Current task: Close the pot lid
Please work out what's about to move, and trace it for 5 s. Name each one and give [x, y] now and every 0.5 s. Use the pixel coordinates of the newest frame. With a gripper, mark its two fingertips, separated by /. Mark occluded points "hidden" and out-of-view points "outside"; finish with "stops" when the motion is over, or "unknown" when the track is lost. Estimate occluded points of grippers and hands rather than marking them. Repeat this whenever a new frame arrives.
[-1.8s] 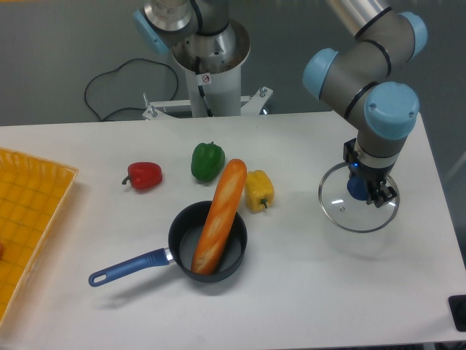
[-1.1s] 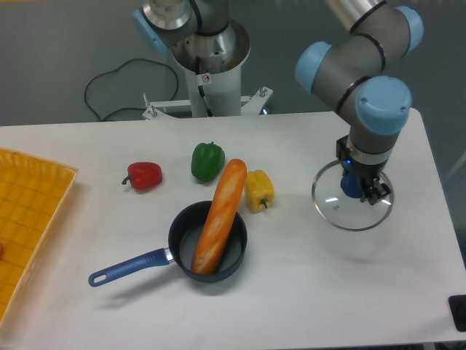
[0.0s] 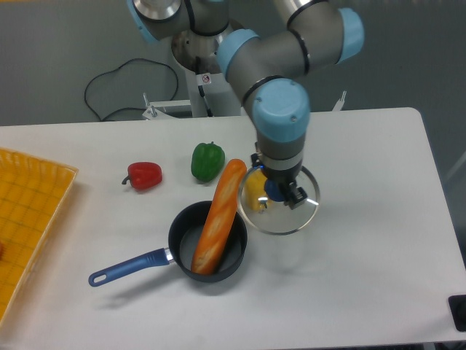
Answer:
glass lid with blue knob: [279, 198] [252, 204] [234, 212] [222, 218] [212, 223] [209, 224] [207, 226] [206, 227] [206, 230] stops
gripper: [282, 194]/[277, 186] [255, 201]/[249, 193] [238, 207]/[233, 199] [224, 213]/[219, 206] [213, 220]/[208, 212] [210, 223]/[205, 215] [208, 224]/[203, 216] [208, 225]/[203, 218] [207, 227]/[202, 220] stops

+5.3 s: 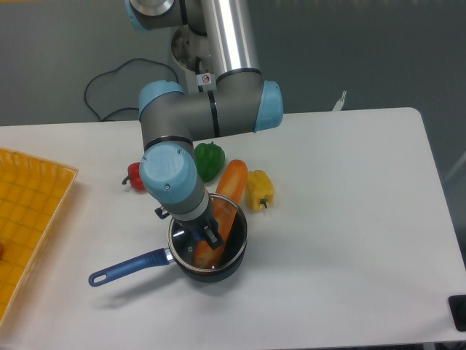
gripper: [208, 231]/[203, 223] [212, 231]/[206, 223] [212, 232]/[206, 224] [211, 233]/[206, 225] [211, 234]/[206, 225] [212, 234]/[205, 225] [212, 236]/[204, 224] [213, 239]/[200, 220] [215, 242]/[196, 217] [216, 244]/[194, 214] [211, 236]/[187, 203]

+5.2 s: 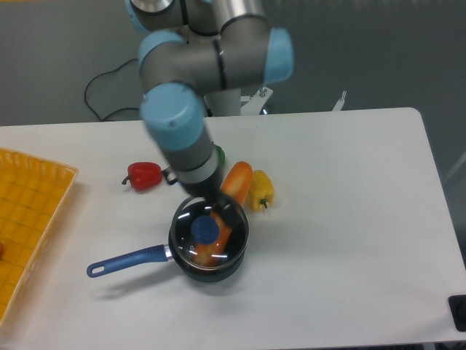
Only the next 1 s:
gripper: [223, 222]/[197, 191] [299, 197]/[263, 175] [334, 208]/[298, 188]

